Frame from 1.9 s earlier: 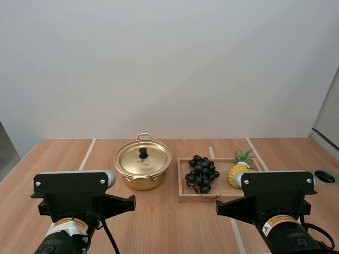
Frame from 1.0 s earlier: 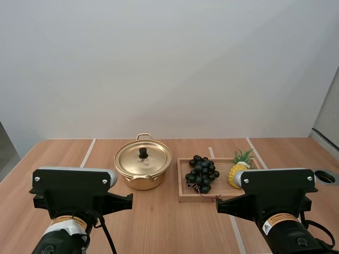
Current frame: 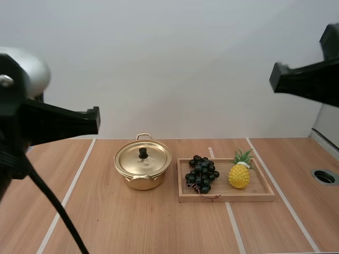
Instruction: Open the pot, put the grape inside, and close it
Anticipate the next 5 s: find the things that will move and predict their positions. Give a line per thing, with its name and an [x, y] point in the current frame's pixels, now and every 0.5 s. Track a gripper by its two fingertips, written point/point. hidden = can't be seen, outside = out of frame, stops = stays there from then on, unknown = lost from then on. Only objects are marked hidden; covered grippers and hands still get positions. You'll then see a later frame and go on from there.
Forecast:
robot's left gripper: [34, 72]/[34, 72] outside [46, 19]/[46, 19] [95, 49]/[95, 49] [94, 79]/[125, 87] [124, 116]/[147, 126] [131, 135]/[152, 144] [133, 146]/[152, 153] [141, 149]/[159, 157] [138, 148]/[155, 158] [143, 149]/[150, 152]
robot's right gripper: [329, 35]/[329, 35] outside [304, 4]/[304, 4] [268, 43]/[268, 43] [244, 60]/[280, 48] [241, 60]/[277, 50] [240, 63]/[276, 54] stops

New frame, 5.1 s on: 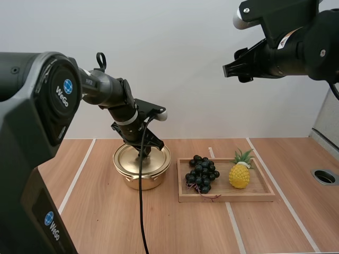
gold pot lid with black knob: [142, 158] [141, 128] [126, 57] hidden hidden hidden hidden hidden hidden hidden hidden
bunch of dark grapes: [202, 174] [202, 174] [202, 174] [202, 174] [202, 174] [202, 174] [202, 174] [200, 176] [199, 177] [200, 164] [201, 143]
robot's left gripper: [142, 149]/[149, 153] [141, 116]/[149, 119] [116, 16]/[128, 23] outside outside stops
robot's right gripper: [240, 64]/[276, 55] [239, 65]/[275, 55] [232, 69]/[267, 63] [211, 91]/[240, 90] [193, 113]/[219, 114] [192, 140]/[216, 141] [192, 158]/[215, 159] [191, 171]/[213, 171] [185, 175]/[207, 172] [187, 178]/[208, 174] [190, 176]/[206, 173]

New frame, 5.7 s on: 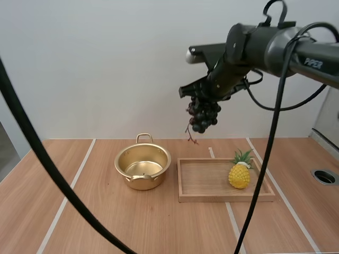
bunch of dark grapes: [203, 113] [217, 59] [197, 55] [163, 84] [141, 126] [145, 145] [145, 160] [145, 166] [144, 168] [141, 167] [141, 165]
robot's right gripper: [198, 103]/[210, 101] [223, 25]/[235, 24] [196, 32]/[205, 33] [151, 67]/[158, 67] [136, 110]/[139, 109] [142, 131]/[145, 130] [142, 151]/[145, 150] [141, 163]/[143, 162] [140, 166]/[145, 164] [129, 169]/[149, 161] [125, 139]/[147, 131]

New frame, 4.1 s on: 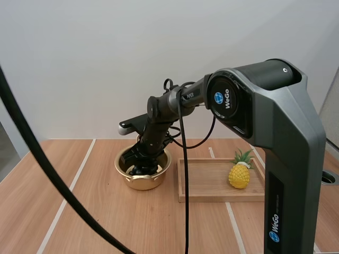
gold pot lid with black knob: hidden hidden hidden hidden hidden hidden hidden hidden [131, 97] [136, 130] [138, 142]
robot's left gripper: outside outside outside outside outside outside outside [116, 29]/[127, 35] [131, 85]/[139, 91] [139, 123]/[145, 128] [145, 144]/[151, 148]
robot's right gripper: [137, 168]/[148, 163] [129, 166]/[149, 158] [124, 130]/[147, 122] [154, 69]/[183, 63] [209, 17]/[246, 13] outside outside outside outside outside outside

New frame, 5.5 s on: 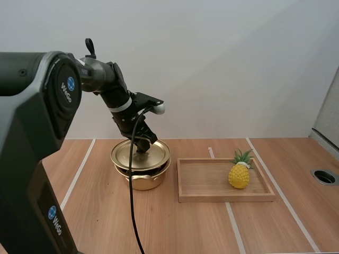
robot's left gripper: [143, 146]/[148, 149] [144, 146]/[150, 150] [144, 151]/[150, 154] [144, 151]/[150, 154] [139, 148]/[155, 157] [122, 85]/[141, 100] outside outside outside outside [54, 85]/[54, 85]
robot's right gripper: outside outside outside outside outside outside outside outside outside outside [272, 85]/[272, 85]

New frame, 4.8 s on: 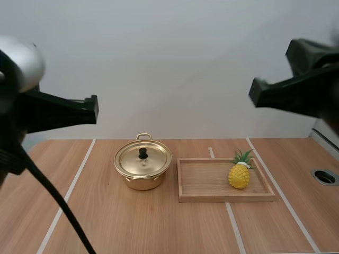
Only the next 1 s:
robot's left gripper: [23, 50]/[23, 50] [87, 142]/[87, 142] [92, 182]/[92, 182]
robot's right gripper: [296, 42]/[296, 42] [247, 148]/[247, 148] [239, 187]/[239, 187]

